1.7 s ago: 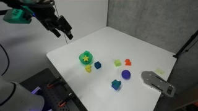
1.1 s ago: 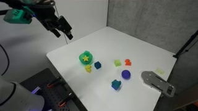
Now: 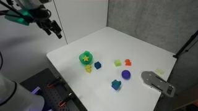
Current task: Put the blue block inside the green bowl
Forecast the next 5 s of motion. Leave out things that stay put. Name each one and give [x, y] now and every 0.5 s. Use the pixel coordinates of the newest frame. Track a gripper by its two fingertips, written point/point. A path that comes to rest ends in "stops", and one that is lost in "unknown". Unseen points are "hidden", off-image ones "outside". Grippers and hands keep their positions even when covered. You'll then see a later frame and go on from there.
gripper: [60, 39]/[51, 35] [59, 40]/[50, 35] [62, 41]/[55, 36] [66, 43]/[61, 37] [74, 44]/[69, 39] [82, 49]/[77, 44] [87, 53]/[82, 47] [91, 57]/[87, 52] [93, 58]/[89, 53] [95, 58]/[92, 53] [96, 60]/[93, 55]

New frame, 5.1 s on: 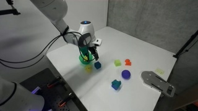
blue block: [98, 65] [98, 65] [98, 65] [98, 65] [98, 65] [98, 64] [96, 57] [93, 53] [91, 55] [89, 57] [89, 58]
gripper: [97, 60]/[93, 55] [97, 61]/[93, 55] [100, 64]/[95, 59] [100, 66]/[96, 61] [100, 67]/[96, 62] [100, 65]/[98, 62] [99, 56]/[96, 54] [95, 53]/[92, 51] [90, 55]/[87, 53] [91, 57]/[86, 53] [91, 56]/[87, 51]

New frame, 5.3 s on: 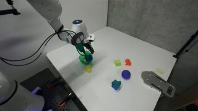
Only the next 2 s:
gripper: [92, 54]/[88, 49] [98, 51]/[93, 47] [101, 49]/[96, 44] [103, 42]/[95, 37] [100, 39]/[92, 33]

